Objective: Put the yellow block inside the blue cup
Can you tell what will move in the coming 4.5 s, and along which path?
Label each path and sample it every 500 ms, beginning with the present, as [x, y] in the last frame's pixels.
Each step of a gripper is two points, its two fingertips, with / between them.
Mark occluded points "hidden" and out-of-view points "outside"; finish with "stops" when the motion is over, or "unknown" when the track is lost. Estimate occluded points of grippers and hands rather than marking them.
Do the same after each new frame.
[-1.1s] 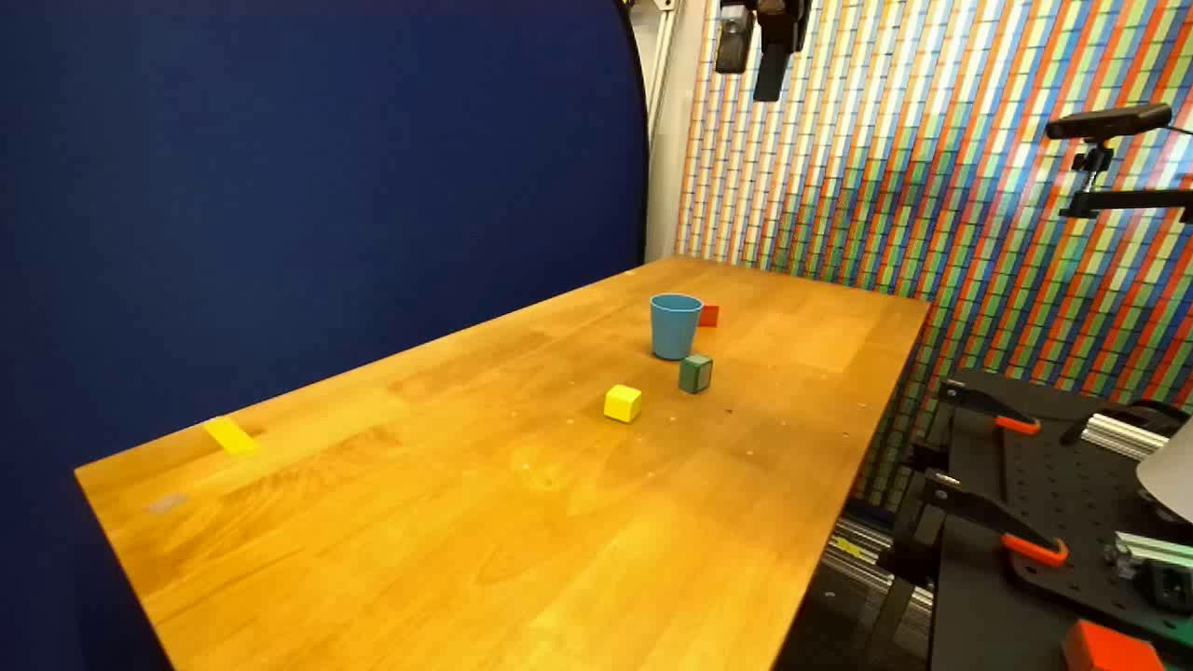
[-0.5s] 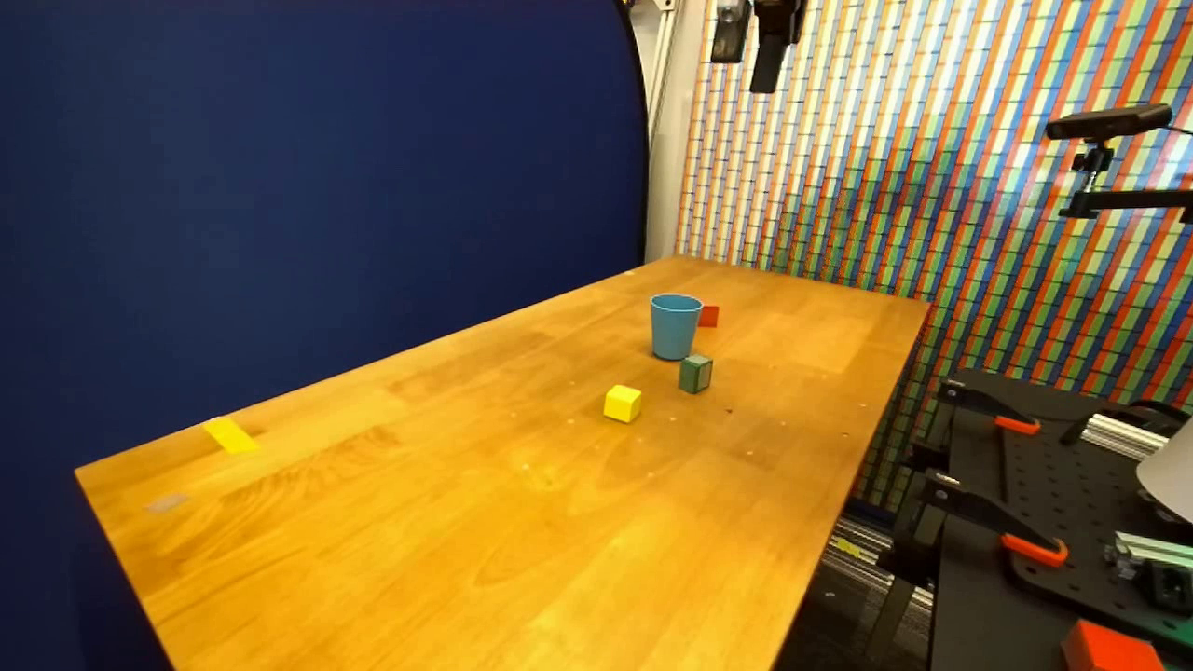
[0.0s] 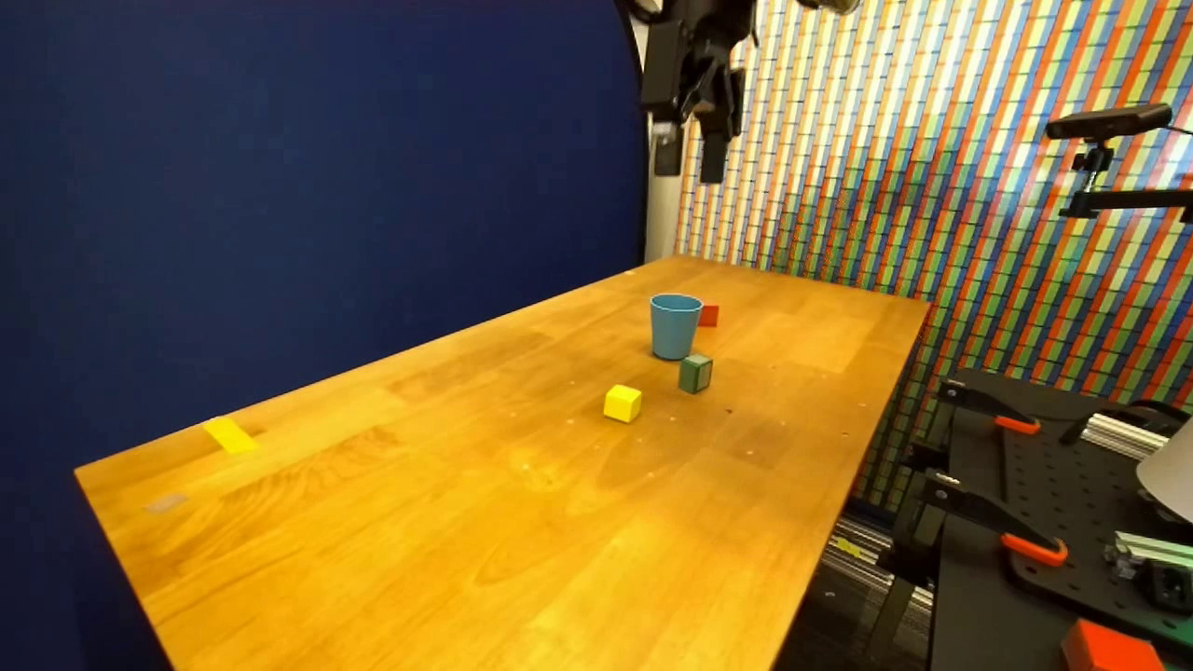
yellow block: [623, 403] [623, 403] [622, 404] [621, 405] [626, 394] [648, 346] [669, 299] [686, 278] hidden hidden
gripper: [709, 184]/[669, 179] [656, 322]/[611, 344] [646, 367]/[601, 392] [640, 392]/[600, 416] [626, 404]/[610, 414] [617, 309]/[598, 314] [670, 272]/[649, 275] [701, 288]/[680, 290] [696, 284]/[668, 286] [693, 290]/[639, 291]

